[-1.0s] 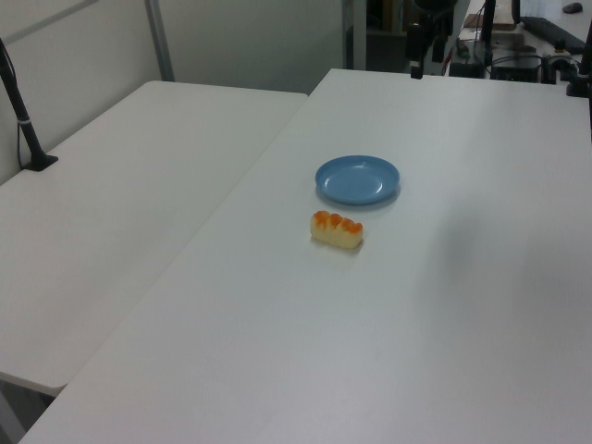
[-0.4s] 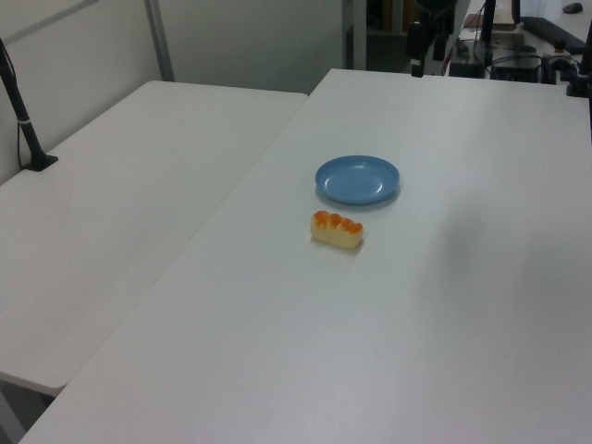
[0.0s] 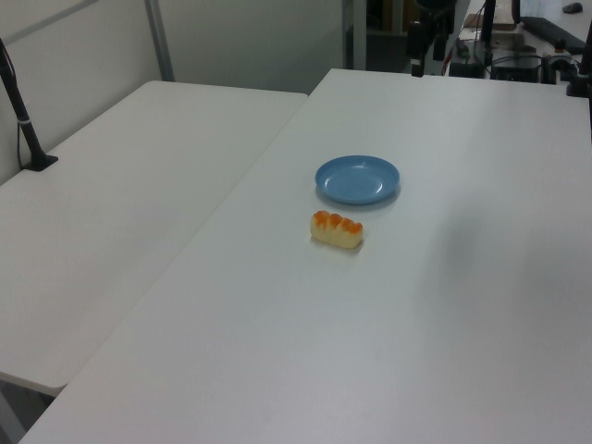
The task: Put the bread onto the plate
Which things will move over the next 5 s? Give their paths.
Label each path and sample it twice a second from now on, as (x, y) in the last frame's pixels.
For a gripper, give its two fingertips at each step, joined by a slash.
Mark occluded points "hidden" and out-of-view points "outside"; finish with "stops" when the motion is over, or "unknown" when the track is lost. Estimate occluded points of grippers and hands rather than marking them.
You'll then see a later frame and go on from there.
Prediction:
bread roll: (337, 229) (337, 229) (337, 229) (337, 229) (337, 229) (337, 229) (334, 227) (333, 204) (345, 176) (350, 174) (347, 178)
black robot gripper: (417, 75)/(438, 59) (417, 75)/(438, 59) (411, 79)/(432, 64) (369, 130)/(392, 112) (344, 199)/(364, 178) (330, 235)/(352, 212) (325, 239)/(344, 220) (329, 214)/(339, 200) (339, 187)/(350, 174) (344, 174)/(358, 159) (356, 139)/(374, 120)

